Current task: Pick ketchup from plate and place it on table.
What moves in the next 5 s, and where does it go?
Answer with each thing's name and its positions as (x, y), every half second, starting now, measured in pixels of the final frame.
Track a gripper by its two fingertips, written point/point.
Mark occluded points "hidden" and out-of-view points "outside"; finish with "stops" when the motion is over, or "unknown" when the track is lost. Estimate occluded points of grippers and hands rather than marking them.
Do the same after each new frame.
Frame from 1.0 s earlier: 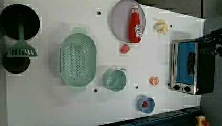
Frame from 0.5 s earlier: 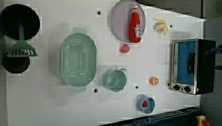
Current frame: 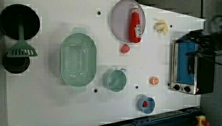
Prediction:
red ketchup bottle: (135, 25) (135, 25) (135, 25) (135, 25) (136, 26) (138, 27) (142, 27) (174, 24) (186, 34) (167, 54) (152, 65)
black robot gripper: (175, 41)/(186, 54) (145, 43)/(157, 49) (141, 34)/(152, 37) (133, 30)/(145, 32) (128, 29)/(140, 30) (130, 30)/(143, 31) (135, 31)/(147, 31) (165, 27)/(179, 27) (176, 36)/(190, 37) (159, 56)/(171, 57) (144, 67)/(156, 68)

